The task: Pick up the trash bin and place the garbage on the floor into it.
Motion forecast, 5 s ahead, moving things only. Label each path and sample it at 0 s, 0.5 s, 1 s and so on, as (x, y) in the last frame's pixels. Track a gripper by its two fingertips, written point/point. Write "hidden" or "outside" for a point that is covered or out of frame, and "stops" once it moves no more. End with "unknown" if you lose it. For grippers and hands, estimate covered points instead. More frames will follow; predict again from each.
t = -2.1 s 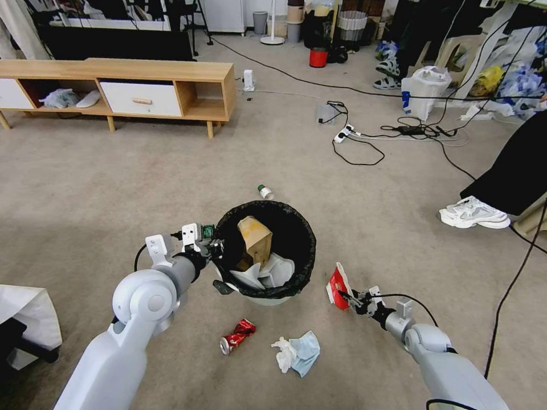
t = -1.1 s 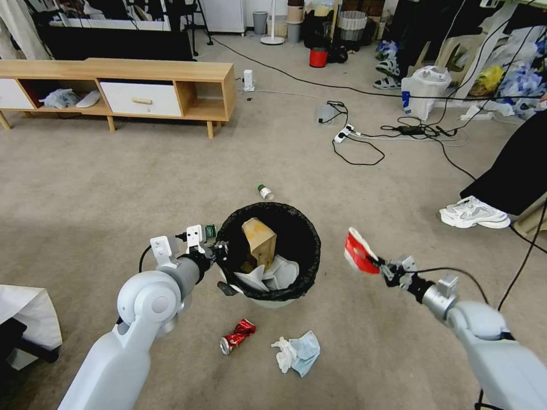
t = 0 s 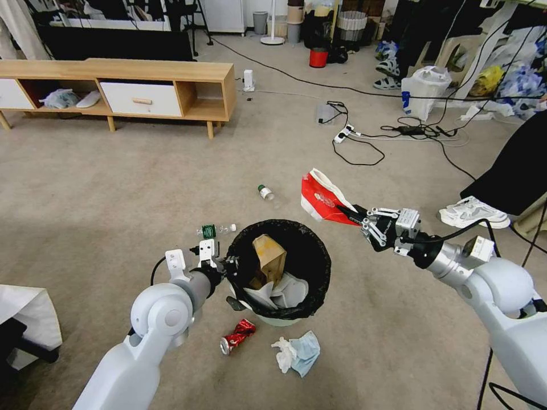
trash bin with black liner: (279, 272) (280, 269) (283, 264) (284, 264) (285, 264) (284, 264) (281, 262) (277, 258) (273, 254) (268, 250) (264, 245)
flattened red paper cup: (327, 199) (313, 217) (304, 242) (302, 249) (295, 259) (289, 265) (286, 263) (282, 259) (278, 255) (273, 251) (269, 247)
robot's left gripper: (238, 255)/(239, 255) (240, 253)/(241, 253) (243, 247)/(244, 246) (245, 247)/(246, 247) (246, 249)/(247, 249) (245, 248)/(246, 248) (242, 246)/(243, 246) (238, 243)/(239, 243) (236, 242)/(236, 241) (228, 237)/(229, 237) (221, 232)/(222, 232)
robot's right gripper: (342, 206)/(342, 206) (331, 222)/(331, 222) (321, 248)/(321, 248) (317, 255)/(317, 256) (318, 243)/(313, 258) (326, 231)/(312, 267) (337, 205)/(318, 244) (358, 178)/(335, 219) (381, 168)/(354, 205) (384, 187)/(358, 218) (377, 226)/(355, 253)

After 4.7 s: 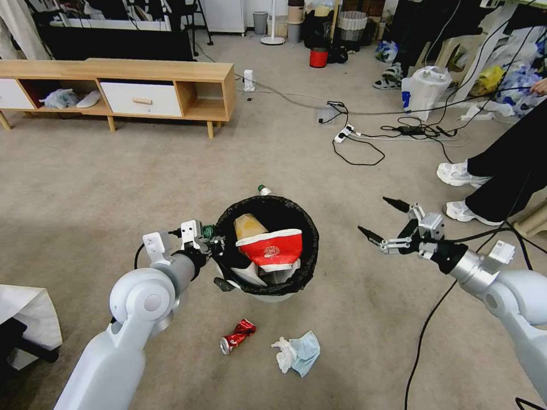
robot's right gripper: (386, 199)/(362, 228) (366, 248)/(347, 275) (346, 293)/(335, 325) (335, 322)/(334, 361) (329, 339)/(332, 378) (334, 335)/(334, 372) (334, 330)/(332, 362) (324, 327)/(321, 357) (308, 328)/(305, 359) (297, 334)/(294, 365) (296, 339)/(293, 370)

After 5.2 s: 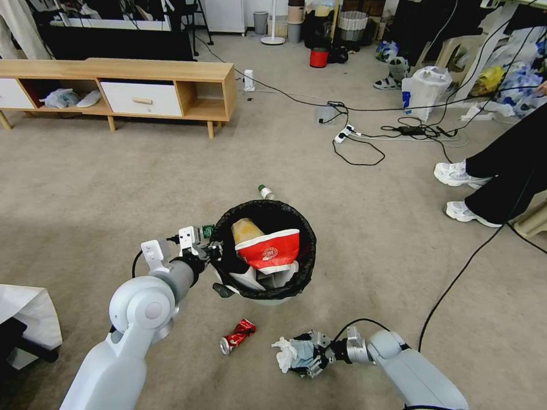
light blue face mask: (304, 353) (305, 353) (307, 353) (319, 344) (333, 333) (335, 306) (336, 281) (337, 260) (337, 240) (326, 222) (299, 212)
robot's left gripper: (223, 240)/(223, 240) (224, 240)/(225, 239) (224, 241)/(224, 240) (224, 241)/(225, 241) (227, 240)/(227, 239) (228, 240)/(229, 240) (226, 241)/(227, 241) (225, 241)/(226, 241) (226, 242)/(227, 242) (229, 244)/(230, 244) (231, 247)/(232, 246)
robot's right gripper: (297, 339)/(293, 369) (307, 344)/(303, 374) (304, 351)/(301, 368) (306, 359)/(305, 360) (331, 336)/(331, 336) (337, 316)/(337, 316) (333, 273)/(333, 273) (347, 253)/(347, 253) (348, 233)/(348, 234) (322, 230)/(322, 230) (301, 216)/(301, 216)

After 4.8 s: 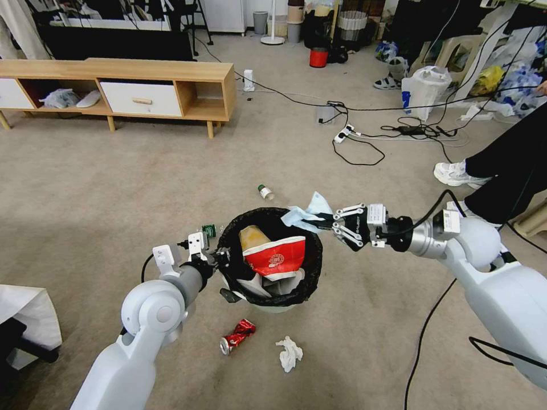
trash bin with black liner: (270, 259) (273, 261) (272, 259) (271, 258) (271, 255) (270, 255) (268, 253) (265, 250) (260, 247) (251, 247) (245, 243)
flattened red paper cup: (275, 257) (279, 260) (277, 258) (276, 257) (274, 255) (275, 252) (272, 250) (270, 247) (266, 243) (257, 243) (252, 239)
light blue face mask: (308, 214) (285, 209) (272, 221) (258, 233) (277, 265) (282, 271) (279, 269) (277, 266) (272, 263) (264, 262) (260, 259)
robot's left gripper: (230, 246)/(231, 246) (234, 248)/(235, 247) (232, 246)/(233, 246) (232, 245)/(232, 244) (231, 244)/(232, 243) (231, 243)/(232, 242) (227, 241)/(228, 240) (224, 238)/(225, 237) (219, 235)/(220, 234) (211, 236)/(212, 236) (206, 233)/(207, 233)
robot's right gripper: (308, 220)/(308, 220) (285, 214)/(285, 214) (258, 226)/(258, 227) (259, 221)/(258, 235) (263, 209)/(261, 248) (278, 204)/(275, 250) (325, 181)/(318, 228) (374, 202)/(365, 242) (360, 233)/(352, 267) (331, 264)/(326, 298) (321, 280)/(317, 313)

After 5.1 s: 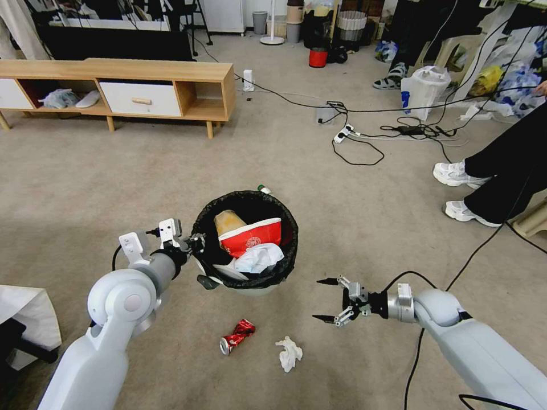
robot's right gripper: (319, 283)/(315, 317) (313, 306)/(311, 339) (310, 325)/(308, 359) (299, 321)/(296, 352) (286, 319)/(282, 351) (282, 327)/(278, 358) (285, 336)/(281, 367) (287, 339)/(283, 370) (289, 339)/(285, 369) (286, 347)/(285, 358) (286, 345)/(286, 345)

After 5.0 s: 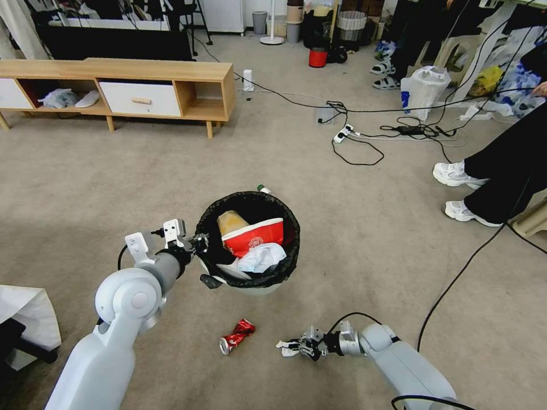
trash bin with black liner: (248, 242) (249, 241) (251, 242) (254, 243) (256, 245) (260, 249) stops
flattened red paper cup: (254, 238) (255, 237) (257, 238) (259, 240) (262, 241) (265, 245) stops
light blue face mask: (262, 257) (263, 257) (264, 257) (267, 260) (269, 261) (272, 266) stops
crumpled white tissue: (289, 348) (311, 339) (338, 319) (373, 284) (397, 238) (391, 210) (355, 203) (297, 205) (271, 209) (259, 213) (261, 219)
robot's left gripper: (208, 232)/(209, 232) (209, 231)/(210, 230) (210, 231)/(211, 231) (213, 233)/(214, 233) (215, 234)/(216, 234) (219, 237)/(220, 237) stops
robot's right gripper: (286, 345)/(286, 345) (301, 339)/(301, 339) (338, 320)/(338, 320) (362, 293)/(362, 293) (394, 234)/(394, 234) (387, 206)/(387, 206) (354, 198)/(354, 199) (294, 201)/(294, 201) (269, 205)/(269, 205) (256, 208)/(256, 208) (258, 206)/(259, 221)

